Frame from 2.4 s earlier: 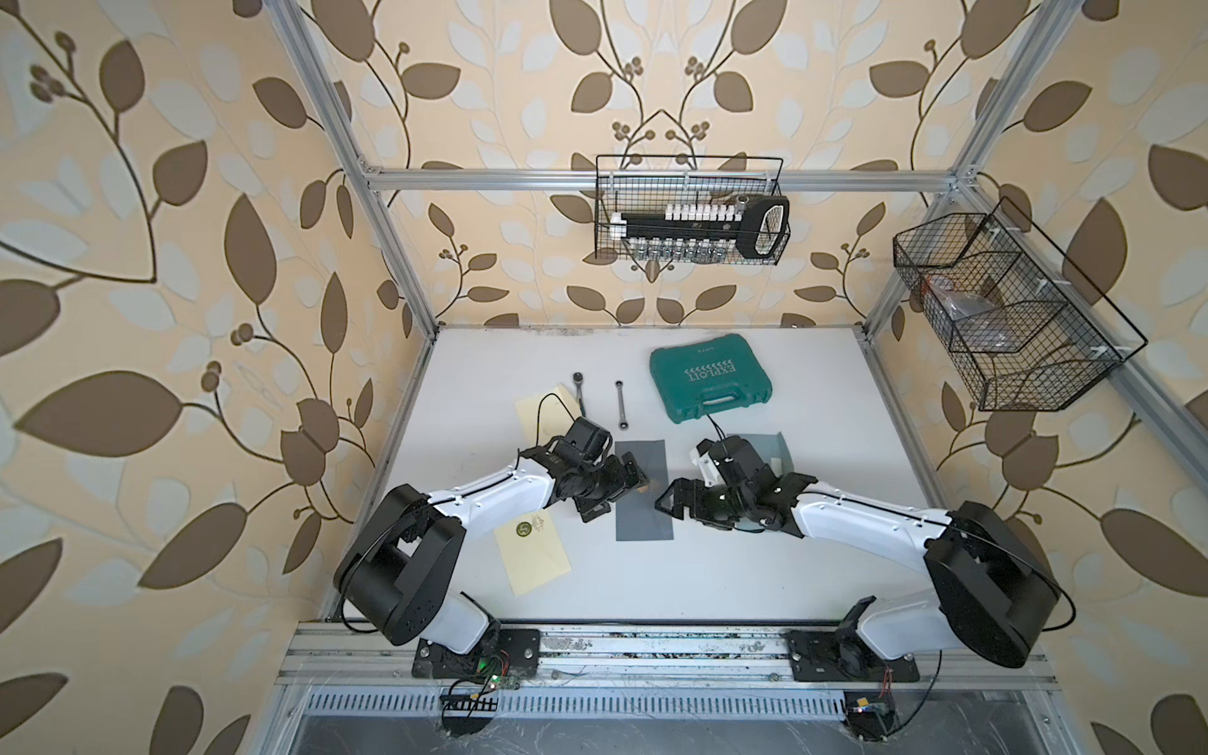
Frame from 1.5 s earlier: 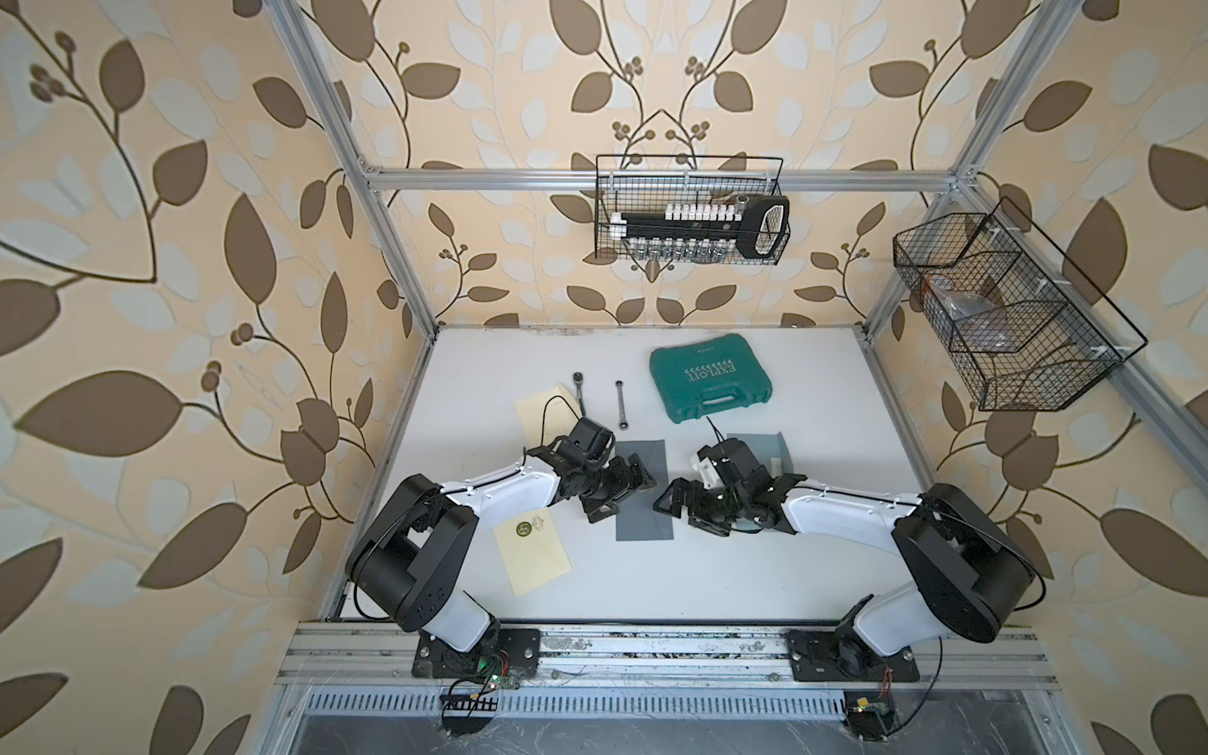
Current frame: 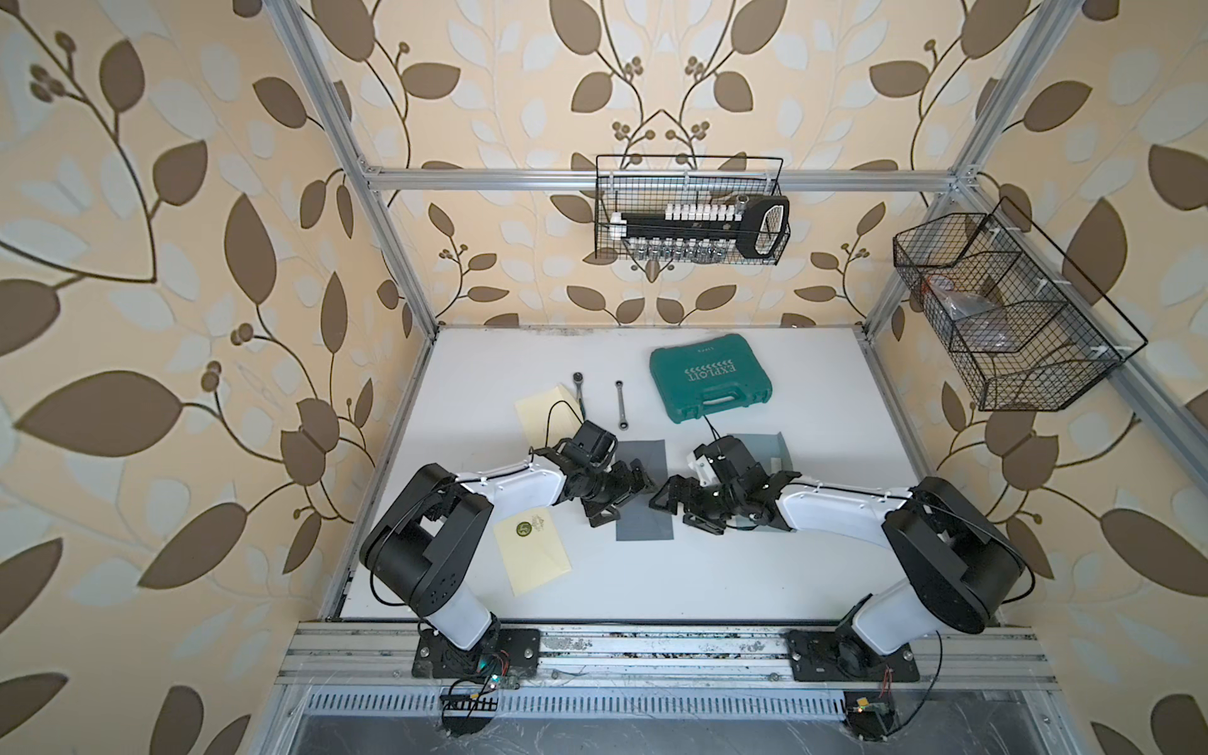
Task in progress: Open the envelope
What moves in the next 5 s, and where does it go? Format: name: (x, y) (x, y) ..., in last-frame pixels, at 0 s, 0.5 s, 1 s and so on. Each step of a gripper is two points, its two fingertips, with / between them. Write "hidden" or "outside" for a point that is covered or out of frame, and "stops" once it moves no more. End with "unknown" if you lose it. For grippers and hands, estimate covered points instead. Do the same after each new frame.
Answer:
robot's left gripper: (621, 515)/(657, 490) (621, 516)/(657, 491) (618, 517)/(654, 493) (619, 528)/(656, 505) (618, 536)/(656, 514) (619, 536)/(656, 514) (620, 534)/(657, 513) (622, 522)/(655, 505) (625, 521)/(653, 508) stops

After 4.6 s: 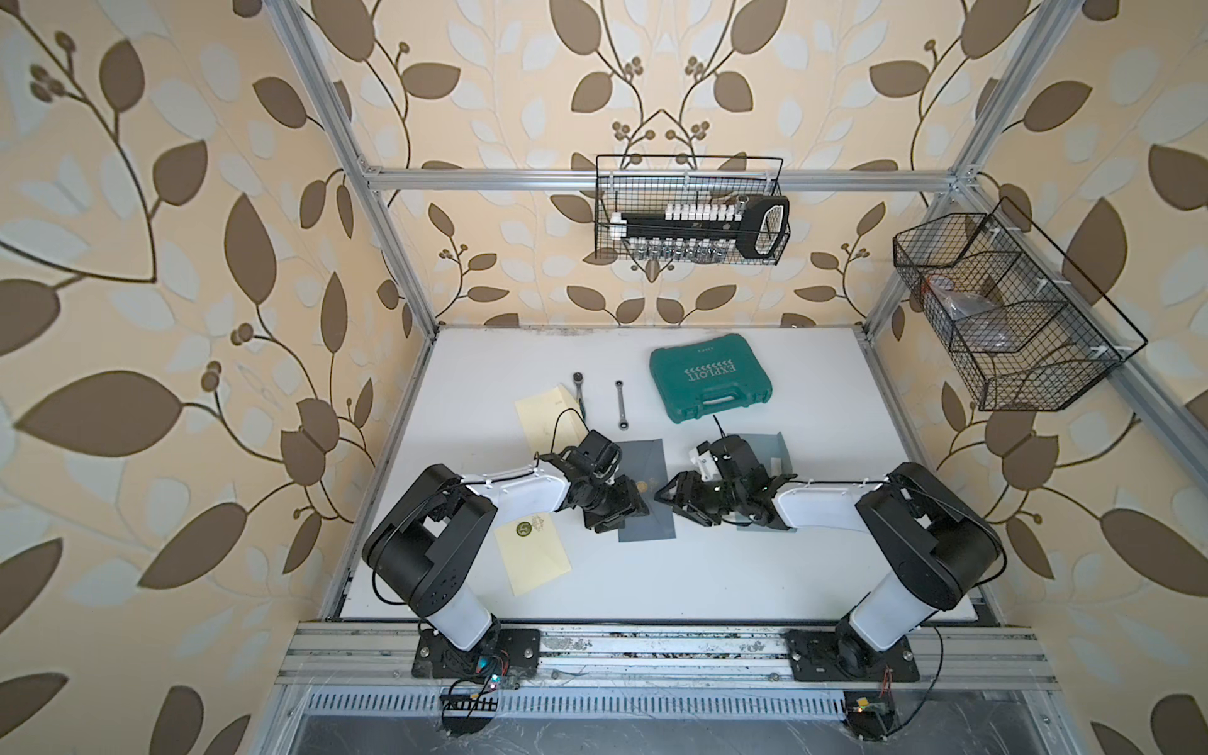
gray envelope with gold seal: (644, 489) (642, 489) (642, 489) (640, 487) (640, 487) (641, 487) (642, 488) (649, 477) (660, 451) (662, 442) (661, 436)
robot's left gripper: (626, 524)/(648, 513) (626, 525)/(648, 513) (626, 525)/(648, 514) (626, 525)/(648, 514) (626, 525)/(648, 514) (626, 525)/(649, 513) (625, 525)/(648, 513) (611, 505)/(639, 493) (591, 469)/(627, 455) (595, 461)/(635, 448) (599, 454)/(639, 443)
robot's right gripper: (656, 498)/(673, 510) (654, 496)/(670, 508) (655, 498)/(669, 509) (653, 500)/(665, 509) (655, 502)/(664, 510) (658, 507)/(664, 512) (661, 510)/(663, 512) (665, 498)/(665, 499) (681, 482)/(681, 481) (686, 477)/(687, 476) (685, 471)/(685, 470)

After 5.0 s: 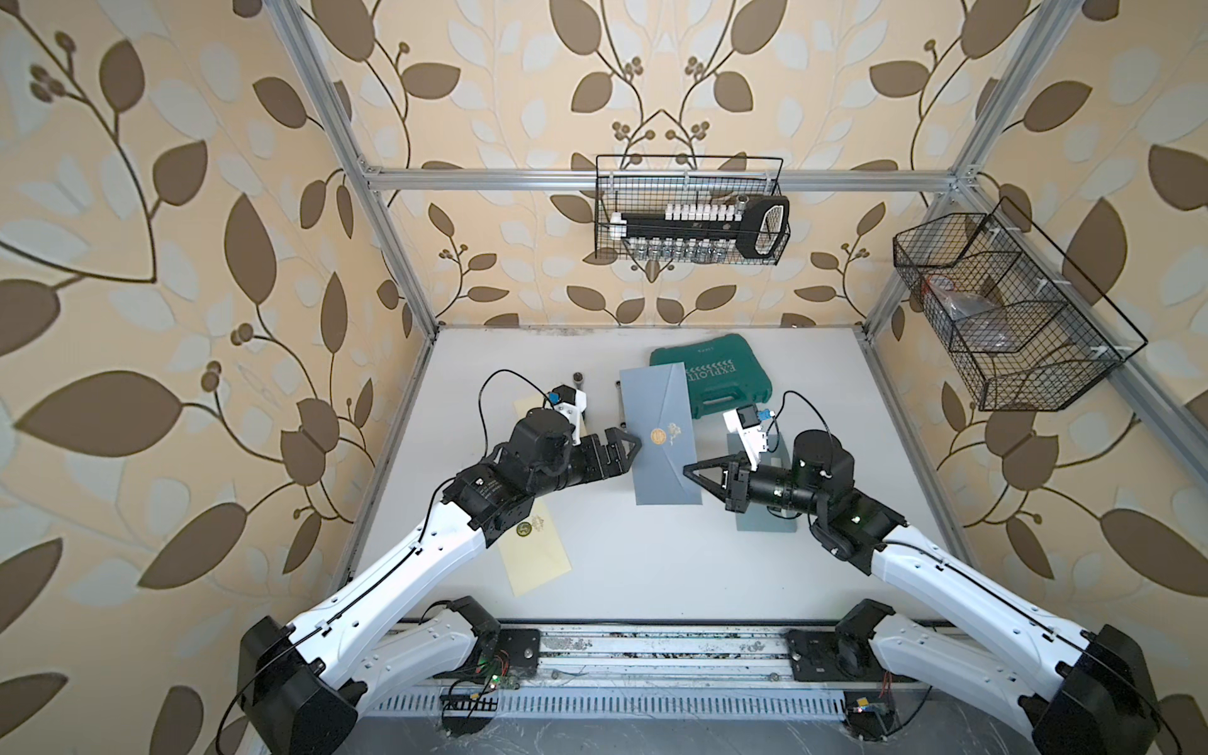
gray envelope with gold seal: (661, 436) (657, 440) (651, 442) (650, 443) (649, 445) (649, 445) (649, 444) (649, 444) (649, 444) (650, 451) (652, 463)
robot's left gripper: (599, 454)/(639, 443) (612, 438)/(641, 423) (622, 434)/(645, 419) (625, 431)/(644, 418) (627, 431)/(644, 419) (629, 431)/(644, 421) (630, 430)/(643, 422) (631, 429)/(641, 423) (633, 428)/(639, 425) (634, 429)/(635, 429) (656, 461)/(658, 461)
robot's right gripper: (685, 471)/(685, 470) (682, 474)/(682, 474) (677, 475)/(677, 475) (676, 476)/(676, 476) (676, 478)/(676, 478) (676, 478)/(677, 478) (676, 477)/(676, 476) (675, 476)/(676, 475) (676, 475)/(676, 474) (678, 478)/(684, 473) (726, 450)/(755, 461)

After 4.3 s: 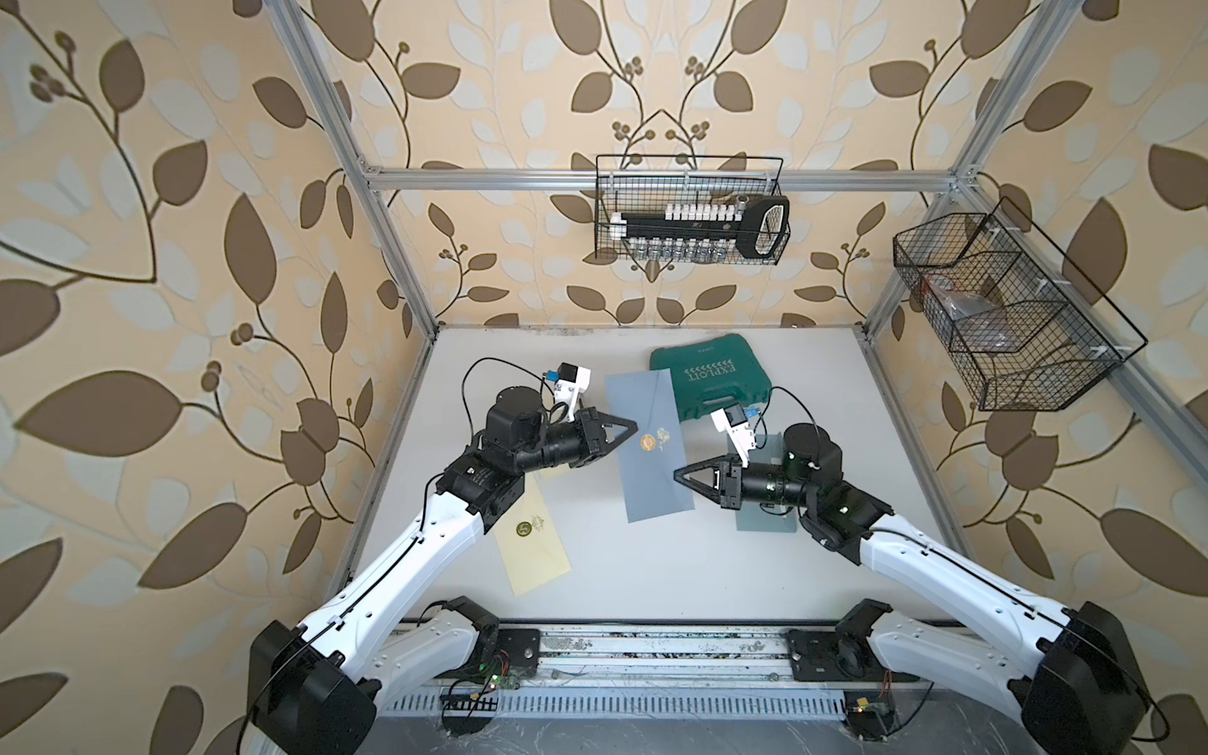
gray envelope with gold seal: (649, 445) (651, 458) (653, 471) (655, 482) (655, 483) (657, 487) (661, 492) (662, 498) stops
robot's left gripper: (635, 427)/(636, 426) (643, 450)/(644, 450) (656, 468)/(657, 468) (652, 469)/(653, 469) (651, 473)/(653, 473) (655, 476)/(655, 477) (658, 483)/(659, 484) stops
robot's right gripper: (675, 476)/(677, 474) (701, 462)/(727, 457) (719, 456)/(750, 470) (678, 473)/(715, 473) (672, 476)/(714, 471) (682, 468)/(727, 473) (676, 470)/(721, 481) (673, 474)/(718, 487) stops

